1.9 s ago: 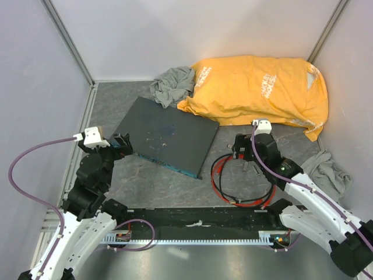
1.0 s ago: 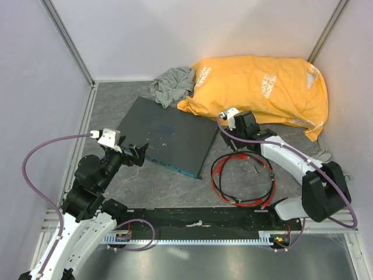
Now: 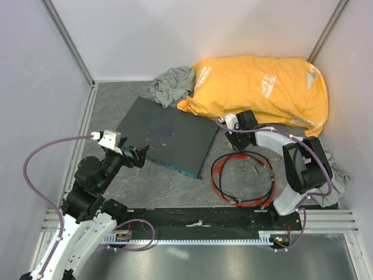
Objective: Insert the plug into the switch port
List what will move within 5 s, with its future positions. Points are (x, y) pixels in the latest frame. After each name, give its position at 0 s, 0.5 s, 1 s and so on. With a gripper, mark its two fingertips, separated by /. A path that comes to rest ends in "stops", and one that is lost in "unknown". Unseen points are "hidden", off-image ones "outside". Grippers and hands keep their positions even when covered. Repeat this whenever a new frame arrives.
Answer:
small silver plug module: (231, 147) (219, 153) (206, 160) (196, 165) (196, 167) (196, 168) (195, 168) (183, 168) (176, 164) (185, 158) (191, 156)
robot's left gripper: (128, 137)/(148, 144) (136, 139)/(154, 148) (157, 145)/(169, 162) (185, 156)/(187, 175) (195, 161)/(195, 172) (196, 166)/(196, 173) (196, 170)/(196, 170) (180, 170)/(180, 170) (174, 166)/(174, 166) (183, 161)/(183, 161) (192, 158)/(192, 158)
robot's right gripper: (235, 148)/(238, 146) (229, 144)/(229, 144) (207, 155)/(207, 155) (201, 168)/(201, 168) (201, 170)/(201, 170) (201, 171)/(201, 171) (201, 172)/(202, 170) (199, 173)/(205, 160) (193, 160)/(205, 153) (195, 146)/(203, 149) (196, 149)/(199, 152)

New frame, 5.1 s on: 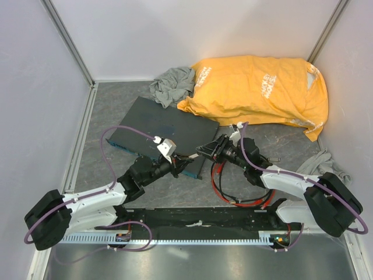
small silver plug module: (193, 156) (196, 156) (198, 155) (201, 154) (201, 153) (198, 155) (188, 161) hidden hidden hidden hidden
robot's left gripper: (193, 158)/(193, 158) (191, 154)/(196, 160) (192, 153)/(199, 167) (196, 156)/(200, 167) (198, 154)/(202, 160) (198, 160)/(200, 161) (194, 162)/(195, 164) (173, 174)/(175, 175) (161, 179)/(163, 179) (159, 176)/(161, 177) (161, 174)/(163, 174)
robot's right gripper: (197, 148)/(198, 150) (199, 149)/(199, 149) (201, 151)/(201, 151) (201, 150)/(201, 150) (201, 150)/(201, 150) (201, 149)/(201, 149) (200, 150)/(203, 151) (202, 144)/(216, 142) (204, 148)/(220, 143) (196, 159)/(210, 150) (196, 161)/(209, 151)

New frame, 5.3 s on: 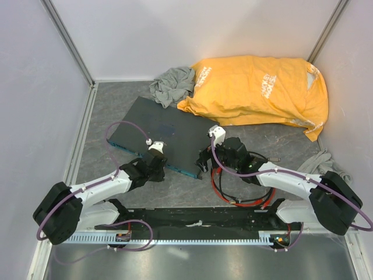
dark network switch with teal front: (166, 136) (166, 136) (166, 136) (166, 136) (166, 136) (166, 135) (168, 133) (171, 128) (174, 124) stops
robot's left gripper: (161, 174)/(163, 174) (162, 174)/(164, 174) (162, 174)/(164, 174) (162, 174)/(164, 174) (162, 174)/(164, 174) (163, 173)/(164, 174) (163, 173)/(165, 173) (163, 172)/(165, 172) (170, 168)/(172, 168) (176, 164)/(178, 165) (180, 161)/(182, 161)
robot's right gripper: (195, 161)/(209, 152) (195, 162)/(209, 152) (196, 169)/(208, 157) (190, 175)/(202, 160) (191, 172)/(203, 157) (192, 170)/(206, 157) (193, 170)/(207, 159) (193, 170)/(208, 159) (215, 149)/(232, 142) (207, 142)/(224, 136) (207, 142)/(224, 137)

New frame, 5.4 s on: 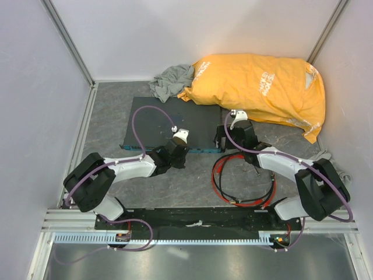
robot's left gripper: (182, 160)/(184, 160) (183, 160)/(184, 160) (178, 161)/(179, 161) (175, 162)/(176, 162) (176, 161)/(178, 161) stops
robot's right gripper: (215, 139)/(232, 138) (208, 148)/(221, 148) (204, 152)/(216, 152) stops

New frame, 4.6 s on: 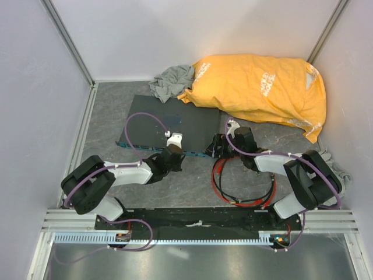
small silver plug module: hidden hidden hidden hidden (183, 156) (181, 157) (189, 159) (191, 159) (192, 158) stops
robot's left gripper: (179, 161)/(181, 161) (179, 161)/(180, 161) (178, 160)/(180, 161) (179, 161)/(181, 161) (181, 161)/(183, 161) (180, 162)/(182, 162) (189, 162)/(191, 163) (190, 162)/(192, 163) (190, 161)/(191, 162) (192, 159)/(194, 160) (188, 154)/(198, 160)
robot's right gripper: (203, 152)/(215, 152) (203, 152)/(215, 152) (203, 152)/(215, 152) (203, 152)/(215, 152) (203, 153)/(216, 152) (200, 148)/(212, 147) (191, 150)/(196, 152) (192, 151)/(195, 153) (196, 149)/(200, 152) (195, 152)/(196, 153) (195, 154)/(195, 154)

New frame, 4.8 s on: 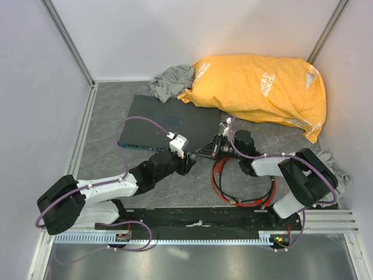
small silver plug module: (194, 156) (195, 156) (194, 156) (191, 156) (184, 152) hidden hidden hidden hidden hidden hidden
robot's left gripper: (191, 158)/(196, 161) (189, 153)/(197, 160) (191, 161)/(192, 162) (188, 163)/(188, 163) (177, 165)/(177, 165) (178, 163)/(178, 163) stops
robot's right gripper: (195, 153)/(195, 153) (195, 155)/(195, 155) (195, 154)/(195, 154) (198, 151)/(203, 154) (209, 143)/(222, 145) (212, 146)/(226, 147) stops

